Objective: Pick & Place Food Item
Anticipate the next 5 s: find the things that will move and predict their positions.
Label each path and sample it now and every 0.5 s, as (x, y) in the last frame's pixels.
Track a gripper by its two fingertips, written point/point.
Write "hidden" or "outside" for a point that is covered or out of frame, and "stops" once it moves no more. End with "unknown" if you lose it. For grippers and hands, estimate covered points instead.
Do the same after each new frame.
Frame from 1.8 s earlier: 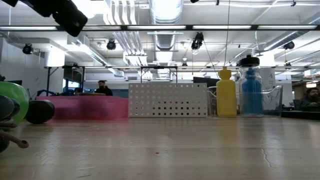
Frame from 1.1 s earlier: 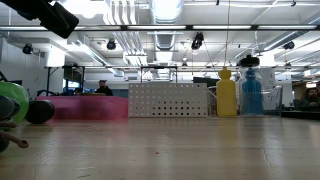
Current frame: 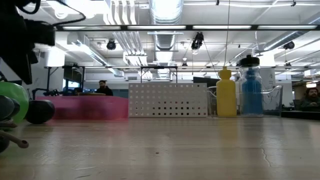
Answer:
dark round toy food: (39, 111) (42, 111) (59, 111) (86, 110) (97, 110) (101, 110) (109, 110) (128, 110) (145, 111) (150, 111) (150, 111)
robot's left gripper: (31, 83)/(29, 81) (32, 99)/(32, 98) (46, 105)/(46, 104) (68, 106)/(67, 105) (78, 100)/(79, 100) (88, 101)/(90, 101) (94, 104)/(97, 104) (116, 113)/(118, 114) (129, 102)/(131, 103) (128, 86)/(130, 85) (128, 86)/(130, 86)

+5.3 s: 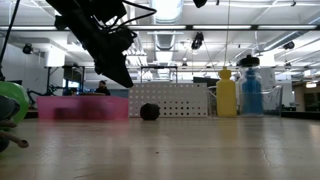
robot's left gripper: (129, 86)/(131, 85) (132, 83)/(139, 80) (130, 80)/(141, 78) (132, 83)/(141, 79) (129, 86)/(138, 82) (133, 82)/(143, 75) (147, 95)/(157, 95) (148, 99)/(159, 101) (148, 106)/(159, 109) (146, 110)/(156, 113) (147, 110)/(156, 113)
robot's right gripper: outside outside outside outside outside outside outside outside outside (162, 1)/(162, 1) (162, 2)/(162, 2)

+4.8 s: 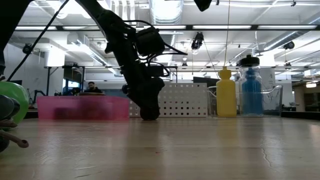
dark round toy food: (150, 111) (150, 111) (149, 92) (146, 75) (143, 70) (145, 74) hidden hidden hidden hidden hidden
robot's left gripper: (146, 110)/(156, 113) (147, 109)/(154, 112) (148, 100)/(154, 101) (143, 59)/(149, 58) (140, 72)/(146, 71) (143, 73)/(149, 73) (141, 74)/(150, 73) (139, 72)/(151, 72) (126, 55)/(132, 53) (99, 43)/(93, 36) (58, 35)/(26, 15)
robot's right gripper: (162, 2)/(162, 2) (162, 2)/(162, 2) (162, 1)/(162, 1) outside (161, 1)/(161, 1) (163, 20)/(163, 20) (164, 26)/(164, 26) (164, 26)/(164, 26) (164, 26)/(164, 26) (163, 25)/(163, 25) (161, 21)/(161, 21)

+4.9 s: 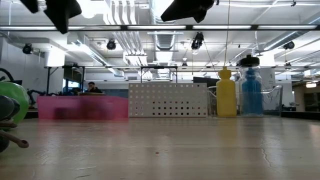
green apple: (5, 104) (5, 104) (5, 104) (5, 104) (5, 104) (12, 96) (52, 70) (108, 62) (143, 92) (150, 101) (150, 105)
robot's left gripper: (66, 34)/(38, 15) (27, 59)/outside (15, 76)/outside (8, 83)/outside (7, 83)/outside (1, 81)/(1, 81) (46, 37)/(46, 37) (110, 41)/(110, 41) (144, 74)/(144, 73) (145, 76)/(145, 75) (144, 82)/(143, 81)
robot's right gripper: (161, 22)/(161, 22) (162, 12)/(162, 12) (161, 11)/(161, 11) (161, 11)/(161, 11) (161, 11)/(161, 11) (161, 10)/(161, 10) (161, 10)/(161, 10) (165, 11)/(165, 11) (172, 3)/(172, 3) outside outside

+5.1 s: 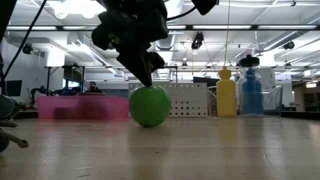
robot's left gripper: (146, 84)/(145, 84) (150, 86)/(145, 84) (150, 59)/(145, 56) (115, 19)/(111, 16) (88, 5)/(86, 4) stops
robot's right gripper: outside outside outside (179, 6)/(179, 6) (176, 10)/(175, 12) (158, 48)/(157, 50) (149, 70)/(150, 72) (148, 80)/(149, 81) (150, 85)/(150, 86) (150, 90)/(150, 91) (151, 91)/(151, 91)

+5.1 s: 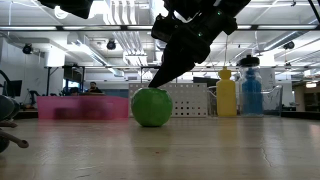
green apple: (151, 107) (150, 80) (149, 59) (148, 63) (145, 80) hidden hidden hidden hidden hidden hidden
robot's left gripper: (87, 6)/(85, 5) (87, 7)/(85, 6) (87, 7)/(84, 6) (87, 7)/(84, 6) (87, 7)/(85, 6) (87, 7)/(85, 6) (87, 7)/(85, 6) (87, 7)/(84, 6) (87, 7)/(84, 6) (84, 9)/(80, 6) outside
robot's right gripper: (151, 91)/(151, 91) (151, 74)/(151, 74) (149, 40)/(149, 40) (150, 54)/(150, 54) (140, 77)/(140, 77) (140, 90)/(140, 90) (139, 89)/(141, 90) (143, 66)/(145, 68) (146, 9)/(146, 9) outside outside

